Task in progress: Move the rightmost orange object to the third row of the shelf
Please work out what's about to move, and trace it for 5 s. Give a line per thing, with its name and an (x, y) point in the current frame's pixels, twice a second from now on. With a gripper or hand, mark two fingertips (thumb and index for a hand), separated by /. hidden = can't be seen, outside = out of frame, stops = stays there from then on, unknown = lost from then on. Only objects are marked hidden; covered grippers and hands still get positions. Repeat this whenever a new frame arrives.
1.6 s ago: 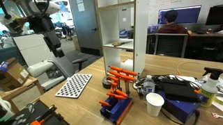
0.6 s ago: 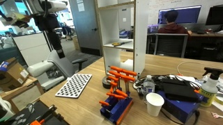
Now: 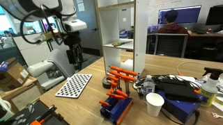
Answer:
small orange T-handle hex key: (105, 104) (105, 104) (105, 104) (105, 104) (105, 104) (105, 104) (105, 105) (105, 106) (108, 103) (109, 89) (109, 66)
gripper: (79, 69)/(82, 61) (90, 88)/(98, 77) (91, 99)/(102, 89) (91, 104)/(102, 94) (92, 109)/(103, 99) (93, 112)/(103, 102) (100, 109)/(104, 106) (102, 108)/(103, 106) (105, 107)/(106, 106) (109, 100)/(109, 98) (110, 84)/(110, 83)

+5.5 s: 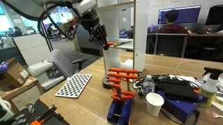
small orange T-handle hex key: (108, 45) (100, 14) (99, 1) hidden hidden hidden (117, 1) (118, 3) stops
human hand: outside outside outside outside (6, 28)/(15, 28) (12, 28)/(21, 27) (12, 28)/(21, 26) (9, 27)/(19, 25) (2, 25)/(9, 24) outside outside
gripper: (107, 49)/(108, 48) (100, 18)/(100, 17) (101, 4)/(100, 3) outside outside (116, 3)/(116, 2) (119, 1)/(119, 0) (121, 1)/outside outside outside outside

